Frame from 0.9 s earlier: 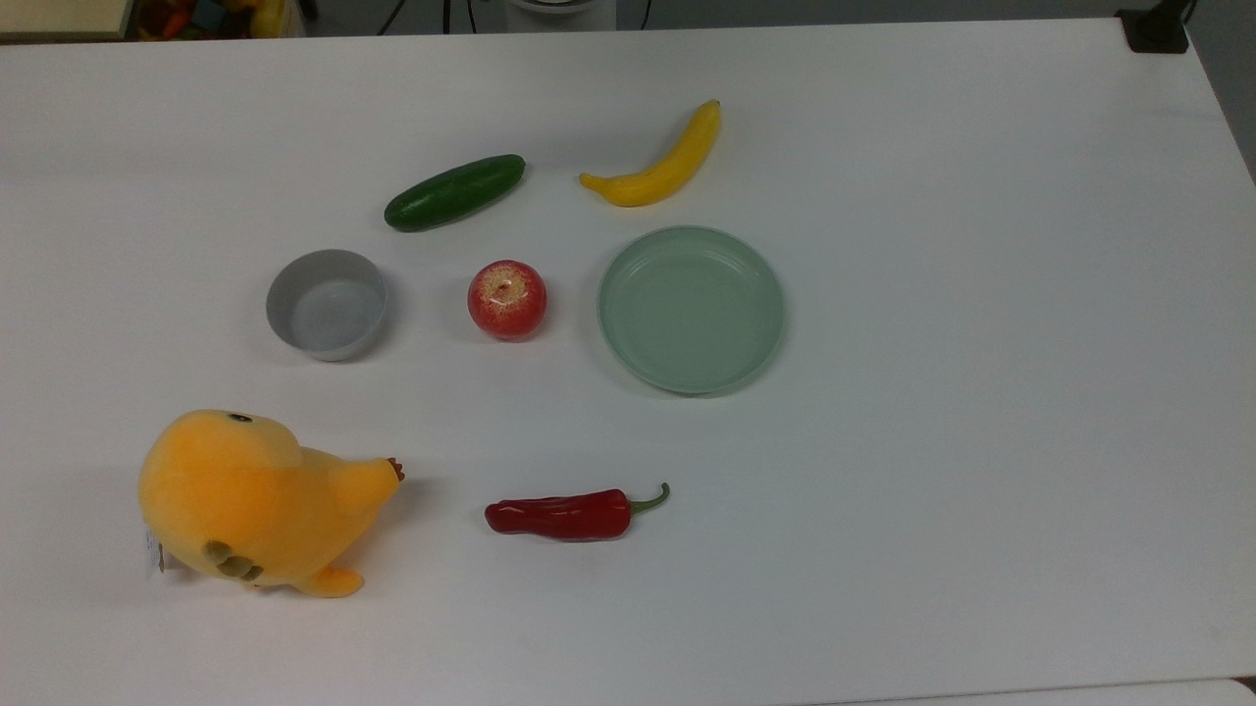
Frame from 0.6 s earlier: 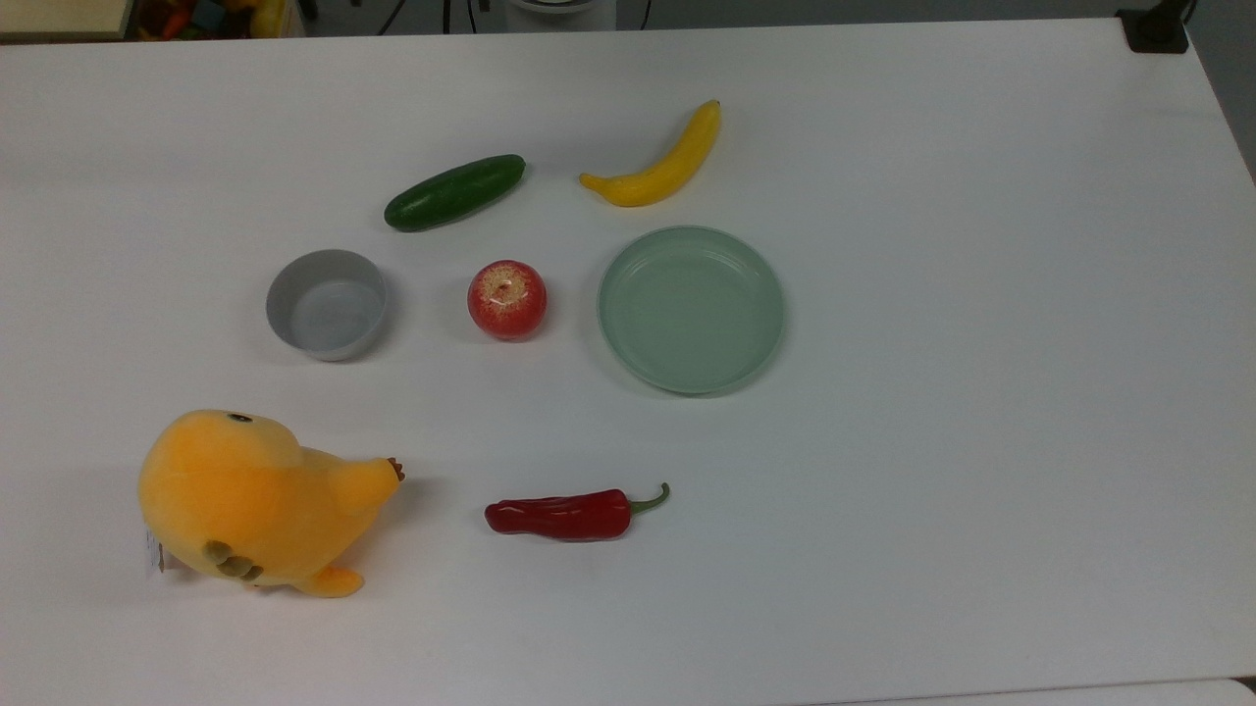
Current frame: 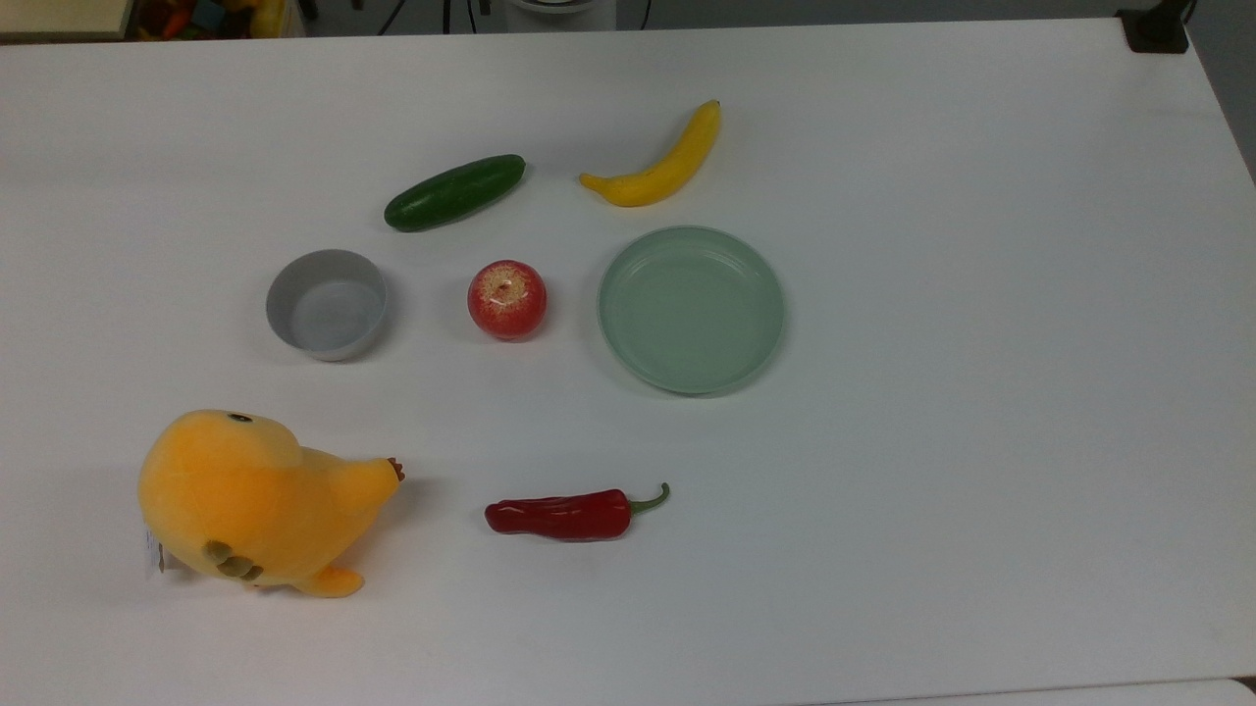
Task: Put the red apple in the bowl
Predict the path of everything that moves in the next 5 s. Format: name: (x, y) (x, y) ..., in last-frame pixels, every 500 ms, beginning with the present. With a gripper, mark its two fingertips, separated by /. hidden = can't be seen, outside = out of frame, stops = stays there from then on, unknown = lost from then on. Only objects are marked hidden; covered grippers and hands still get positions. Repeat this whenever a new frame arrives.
red apple: (506, 300) (506, 300) (506, 300) (506, 300) (506, 300) (506, 300) (506, 300) (503, 300) (494, 302) (469, 243) (427, 201)
gripper: (364, 1)/(479, 6) (366, 4)/(480, 9) outside (393, 53)/(502, 51) (432, 152)/(533, 137) (445, 230)/(537, 215) (450, 282)/(536, 267) (452, 294)/(535, 279) (461, 295)/(525, 284) (440, 221)/(510, 210) (388, 183)/(463, 178)

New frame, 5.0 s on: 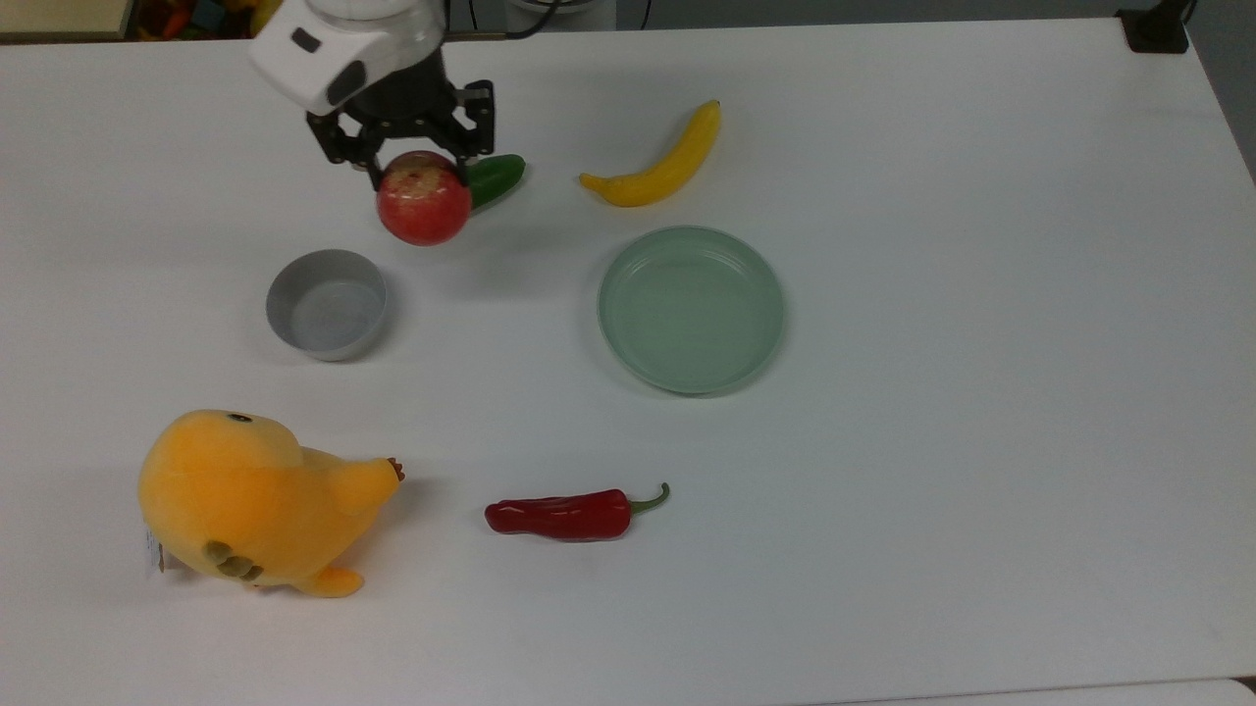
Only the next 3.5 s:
red apple: (424, 198) (263, 226) (277, 280) (312, 291) stops
gripper: (381, 182)/(457, 177) (221, 208)/(298, 209) (237, 265)/(310, 264) (277, 278)/(345, 276) (273, 278)/(353, 276) (267, 276)/(357, 273) (266, 268)/(359, 268) (345, 197)/(445, 193)

